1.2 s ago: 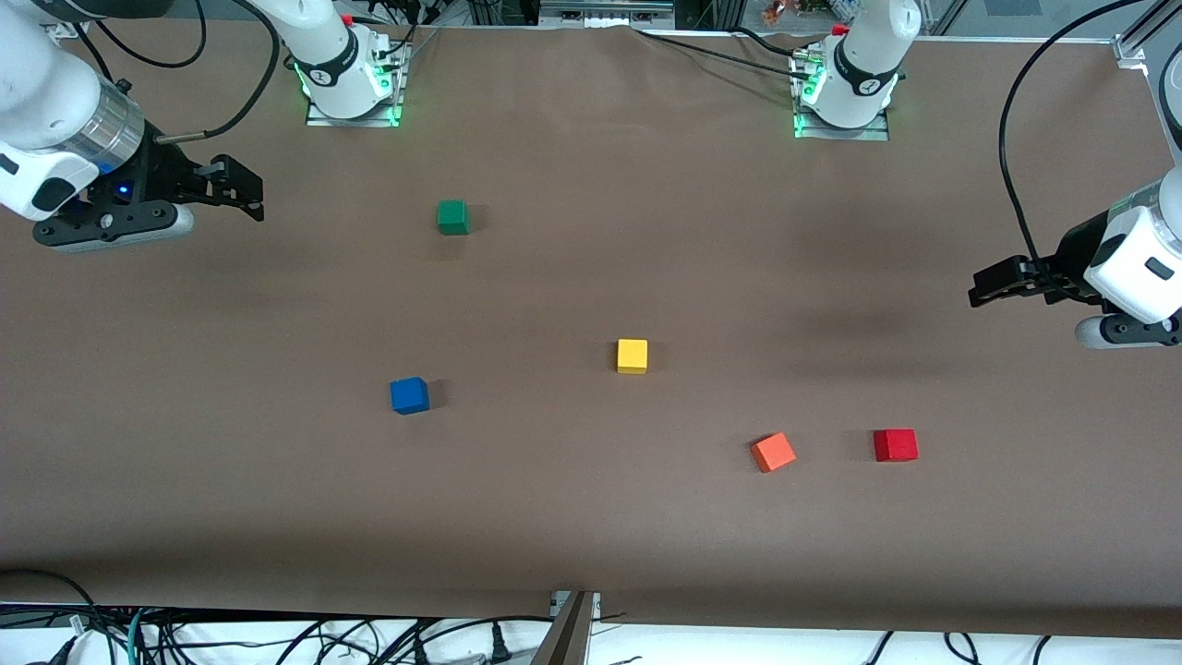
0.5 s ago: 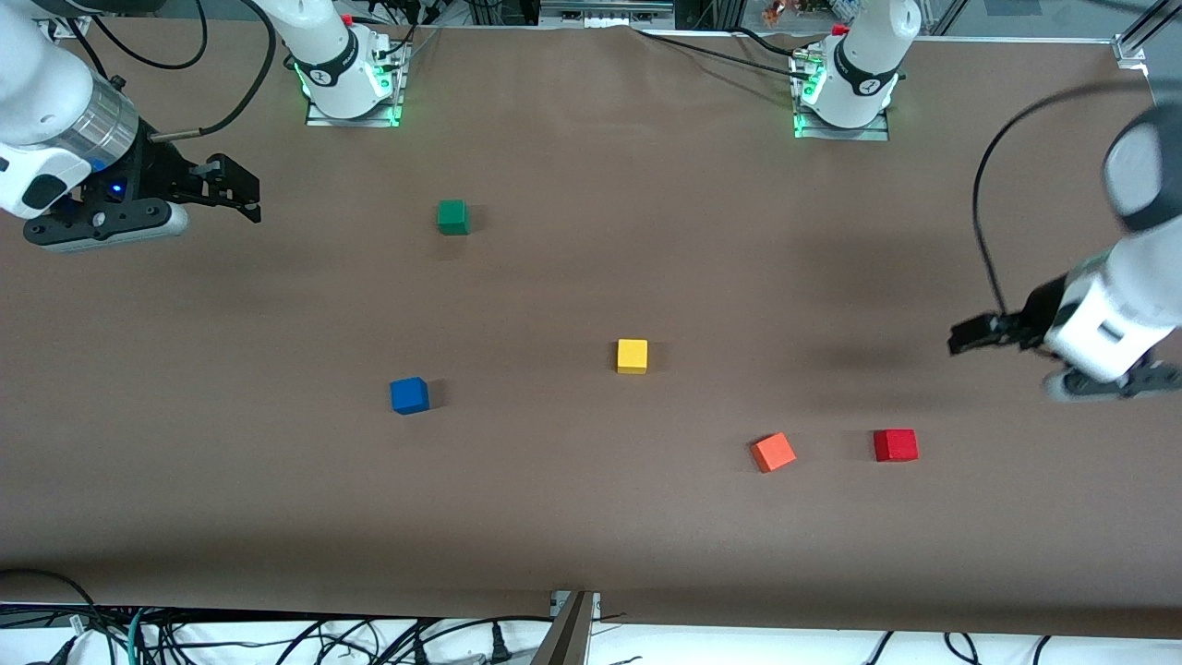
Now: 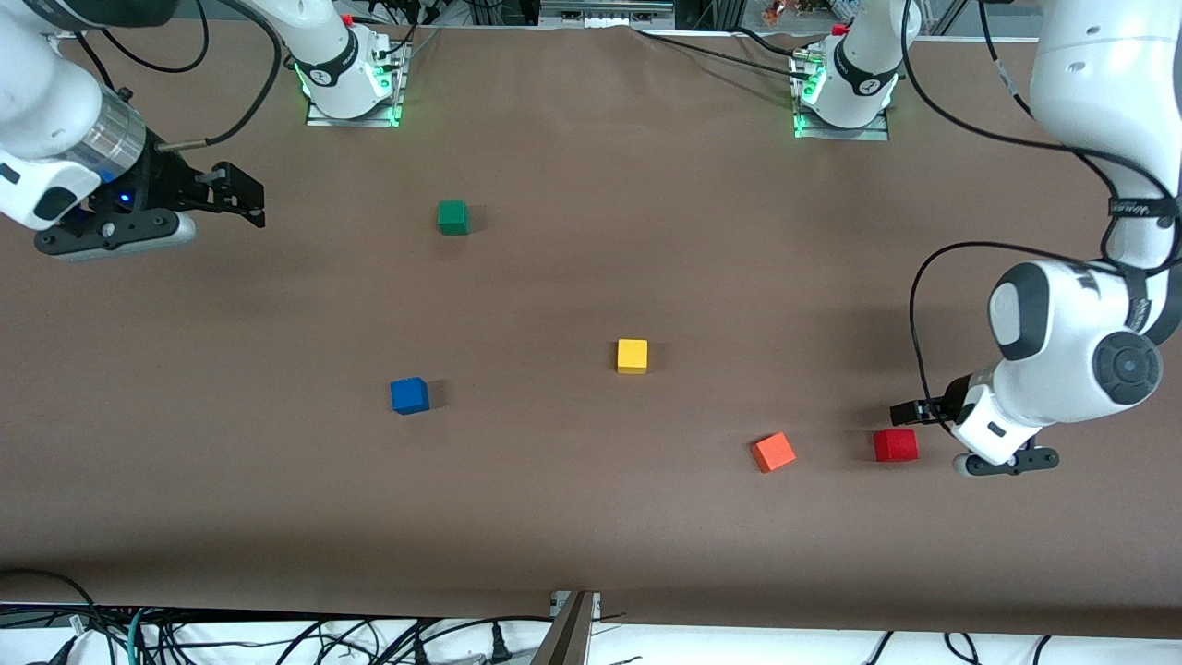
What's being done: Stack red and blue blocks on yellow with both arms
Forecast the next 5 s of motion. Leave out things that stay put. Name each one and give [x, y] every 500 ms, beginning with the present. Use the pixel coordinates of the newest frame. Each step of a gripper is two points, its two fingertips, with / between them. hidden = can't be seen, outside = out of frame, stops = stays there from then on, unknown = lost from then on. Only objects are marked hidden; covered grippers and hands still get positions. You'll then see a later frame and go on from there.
red block: [896, 445] [896, 445] [896, 445] [894, 447] [892, 449] [808, 424] [709, 395] [666, 365] [639, 346] stops
robot's left gripper: [894, 420]/[947, 414] [873, 419]/[923, 416] [869, 427]/[919, 425] [867, 432]/[916, 430] [875, 439]/[903, 438] [814, 443]/[844, 443] [694, 383]/[725, 386] [636, 345]/[667, 351] [628, 338]/[657, 343] [621, 335]/[650, 339] [619, 333]/[648, 337]
robot's right gripper: [188, 235]/[259, 224] [227, 288]/[293, 276] [315, 365]/[372, 357] [352, 400]/[405, 391] [399, 405]/[446, 398] [406, 395]/[440, 390] [402, 398]/[431, 393] [392, 403]/[422, 397] [395, 413]/[425, 407] stops

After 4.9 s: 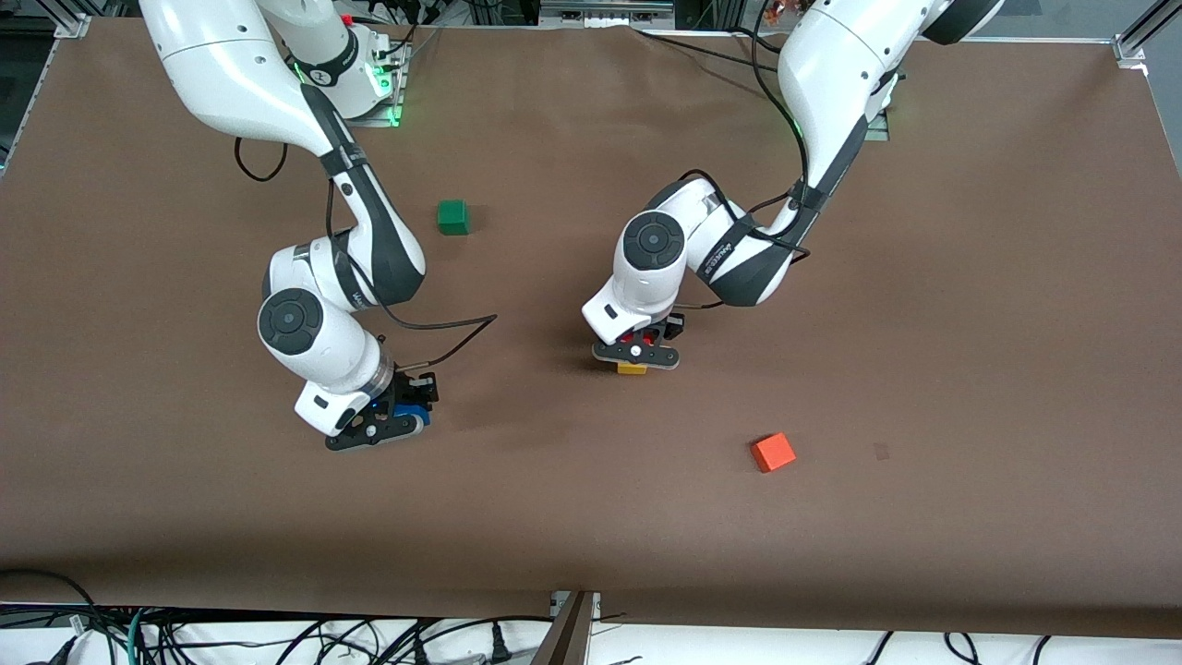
blue block: [412, 412] [412, 412] [428, 404] [445, 395] [519, 357] [609, 316] [629, 321] [632, 330] stops
robot's left gripper: [619, 333]/[648, 337] [619, 334]/[648, 337] [615, 335]/[649, 339] [630, 342]/[684, 345] [818, 350]/[883, 333] [974, 311]/[1051, 305] [981, 293]/[1056, 290] [972, 292]/[1045, 290] stops
robot's right gripper: [395, 414]/[426, 407] [396, 414]/[426, 407] [410, 410]/[440, 402] [433, 397]/[464, 389] [504, 361]/[536, 358] [595, 319]/[626, 320] [610, 325]/[641, 328] [617, 336]/[647, 339] [618, 339]/[649, 342] [607, 337]/[659, 342] [571, 320]/[629, 329]

